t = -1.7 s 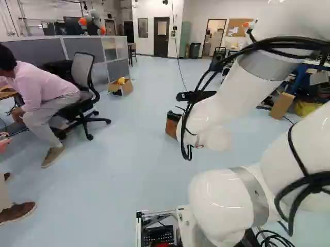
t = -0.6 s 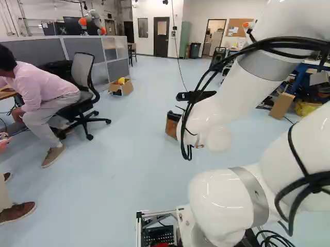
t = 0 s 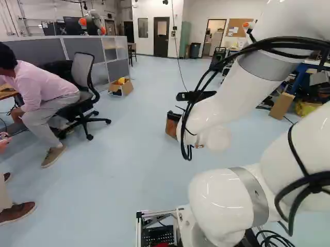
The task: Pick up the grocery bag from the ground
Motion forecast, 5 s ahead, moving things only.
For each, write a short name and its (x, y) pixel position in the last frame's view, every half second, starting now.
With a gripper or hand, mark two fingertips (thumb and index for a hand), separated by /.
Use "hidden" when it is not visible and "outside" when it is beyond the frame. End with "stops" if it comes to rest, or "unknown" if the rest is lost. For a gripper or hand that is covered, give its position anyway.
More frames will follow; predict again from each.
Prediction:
brown paper grocery bag: (178, 127) (178, 127) (177, 128) (176, 132) (179, 141) (181, 150) (178, 159) (173, 165) (169, 172) stops
black two-finger gripper: (170, 113)/(202, 115) (170, 113)/(202, 115) (170, 113)/(202, 115) (170, 113)/(202, 115) (170, 113)/(202, 115) (170, 113)/(202, 115) (170, 113)/(202, 115) (170, 113)/(202, 115) (170, 113)/(202, 115) (169, 116)/(202, 117) (168, 124)/(200, 121)
human hand on the right: (13, 117)/(16, 122) (13, 117)/(16, 122) (8, 120)/(11, 125) (1, 124)/(3, 129) outside outside outside outside outside outside outside

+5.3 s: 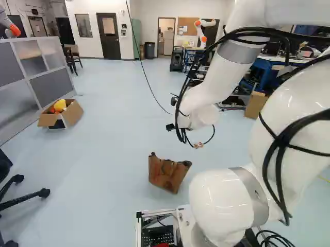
black two-finger gripper: (168, 129)/(199, 125) (169, 136)/(196, 132) (169, 142)/(193, 138) (167, 145)/(188, 143) (166, 148)/(185, 148) (165, 152)/(184, 152) (166, 155)/(182, 160) (171, 157)/(181, 166) (173, 161)/(176, 171) (173, 163)/(174, 173) (173, 166)/(172, 173)

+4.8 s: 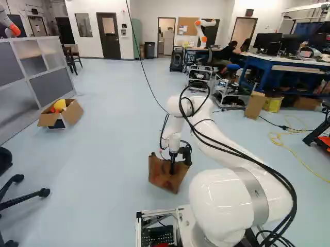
brown paper grocery bag: (168, 173) (167, 175) (167, 175) (168, 174) (168, 169) (169, 163) (169, 152) (170, 138) (172, 116) (174, 99) (175, 99)
black two-finger gripper: (173, 165)/(172, 175) (173, 168)/(172, 171) (173, 168)/(172, 171) (173, 166)/(173, 169) (174, 160)/(173, 163) (175, 155)/(174, 157) (176, 146)/(175, 148) (178, 135)/(178, 138) (180, 119)/(180, 121) (181, 104)/(181, 107) (182, 104)/(183, 107)

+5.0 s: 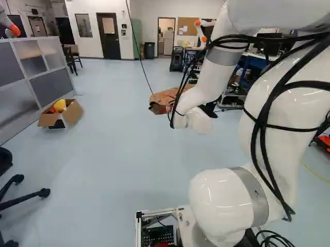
brown paper grocery bag: (175, 99) (176, 100) (177, 101) (178, 102) (179, 105) (180, 108) (181, 112) (180, 114) stops
black two-finger gripper: (182, 104)/(183, 107) (183, 105)/(183, 107) (183, 105)/(184, 107) (184, 106)/(185, 108) (184, 108)/(186, 109) (185, 109)/(187, 110) (185, 111)/(187, 112) (185, 112)/(188, 113) stops

